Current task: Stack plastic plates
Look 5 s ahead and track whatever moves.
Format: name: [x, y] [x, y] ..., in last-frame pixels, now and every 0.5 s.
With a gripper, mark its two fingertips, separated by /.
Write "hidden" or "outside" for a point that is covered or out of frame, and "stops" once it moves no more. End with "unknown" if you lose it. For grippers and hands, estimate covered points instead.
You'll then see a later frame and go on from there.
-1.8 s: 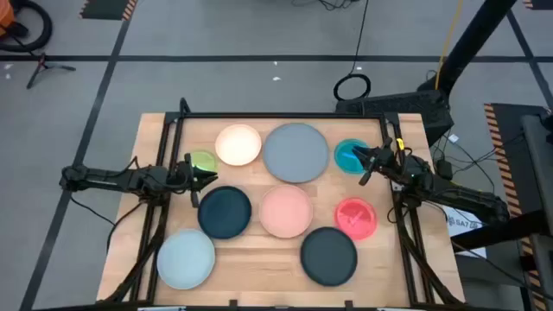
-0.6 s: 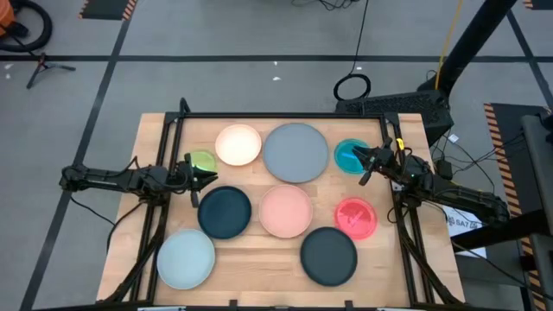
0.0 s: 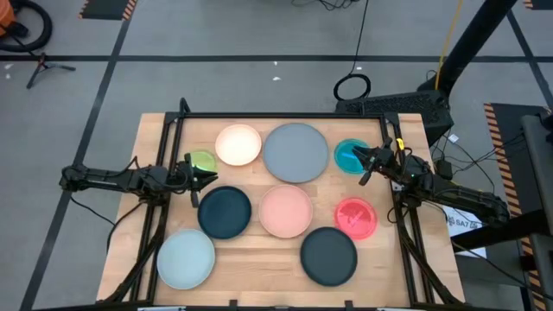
robot's left gripper: [217, 175]/[218, 178] [217, 175]/[218, 178] [217, 175]/[218, 178] [217, 175]/[218, 178] [217, 175]/[218, 178] [206, 158]/[206, 161] [195, 150]/[196, 154] stops
robot's right gripper: [352, 150]/[353, 148] [352, 150]/[353, 148] [352, 150]/[353, 148] [352, 150]/[353, 148] [351, 150]/[353, 148] [350, 156]/[350, 154] [330, 158]/[330, 156] [294, 172]/[294, 170] [256, 180]/[257, 178] [243, 186]/[243, 184] [239, 187]/[239, 185]

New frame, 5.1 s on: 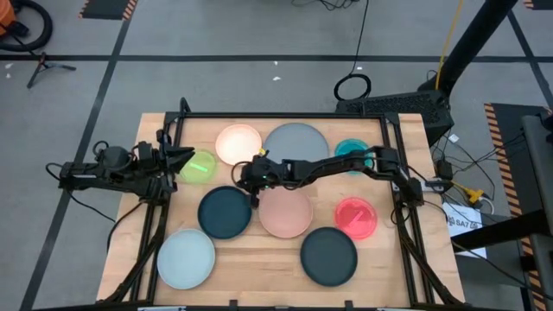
dark blue plate: [225, 213] [225, 213] [225, 213] [225, 213] [225, 213] [225, 213] [225, 213] [225, 212] [226, 212] [224, 210] [241, 196]
robot's right gripper: [236, 186]/[236, 183] [238, 182]/[239, 180] [238, 185]/[243, 179] [239, 186]/[245, 179] [240, 188]/[246, 181] [237, 188]/[244, 182] [238, 194]/[244, 187] [238, 195]/[244, 188] [238, 194]/[241, 190] [235, 189]/[236, 188] [251, 169]/[251, 169]

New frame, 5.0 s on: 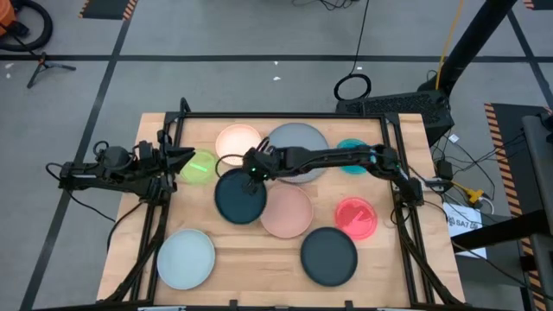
dark blue plate: [241, 196] [275, 159] [292, 145] [299, 146] stops
robot's right gripper: [251, 169]/[251, 169] [287, 137]/[287, 137] [315, 132]/[315, 132] [318, 136]/[319, 136] [318, 138]/[322, 137] [299, 149]/[303, 148] [297, 183]/[301, 180] [302, 196]/[307, 193] [305, 197]/[311, 194] [303, 201]/[309, 197] [301, 201]/[306, 198]

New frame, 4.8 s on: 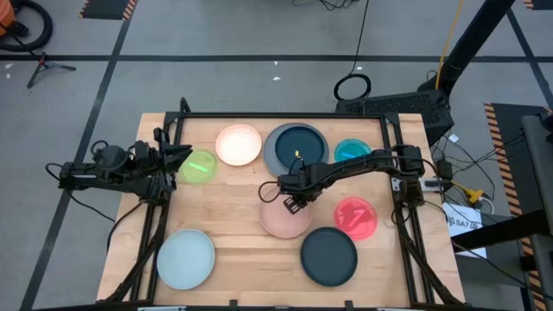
pink plate: [286, 211] [280, 212] [275, 213] [273, 208] [284, 178] [295, 148] stops
robot's right gripper: [301, 201]/[306, 197] [303, 199]/[303, 199] [297, 198]/[297, 198] [286, 191]/[286, 190] [296, 153]/[296, 153] [316, 132]/[316, 132] [318, 133]/[318, 133] [319, 133]/[322, 132] [308, 149]/[311, 147] [306, 198]/[308, 195] [312, 227]/[312, 220]

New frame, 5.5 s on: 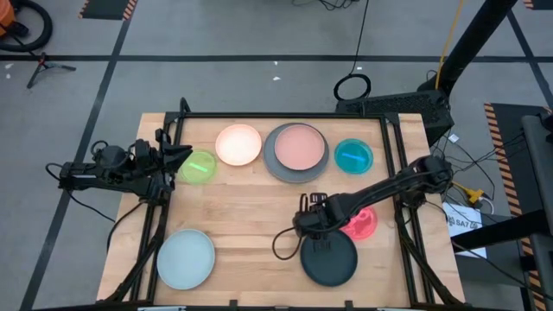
dark gray plate: [328, 257] [328, 257] [323, 259] [308, 252] [284, 222] [278, 183] [291, 158] [299, 146] stops
robot's right gripper: [313, 231]/[312, 220] [316, 232]/[315, 223] [315, 233]/[315, 226] [312, 229]/[312, 228] [286, 193]/[286, 193] [292, 160]/[292, 160] [309, 139]/[309, 139] [317, 130]/[319, 129] [313, 134]/[316, 131] [297, 158]/[300, 154] [294, 199]/[295, 195]

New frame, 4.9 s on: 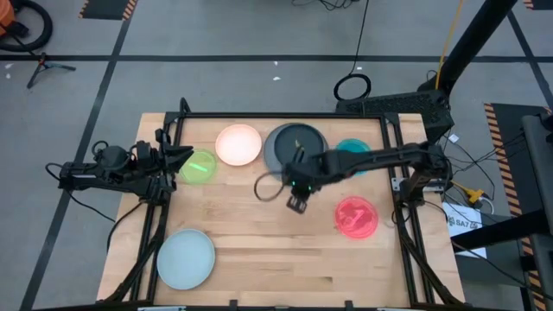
light blue plate: [186, 259] [186, 259] [186, 259] [186, 259] [186, 259] [186, 259] [186, 259] [186, 259] [187, 259] [192, 260] [198, 260]
robot's left gripper: [193, 148]/[194, 152] [193, 148]/[193, 152] [201, 152]/[201, 155] [233, 157]/[234, 160] [246, 169]/[247, 172] [209, 209]/[209, 213] [199, 226]/[199, 229] [195, 232]/[195, 233] [200, 226]/[197, 235] [206, 229]/[202, 240] [205, 237]/[203, 240]
robot's right gripper: [294, 193]/[296, 188] [280, 212]/[279, 206] [294, 209]/[293, 203] [310, 199]/[309, 193] [320, 196]/[319, 190] stops

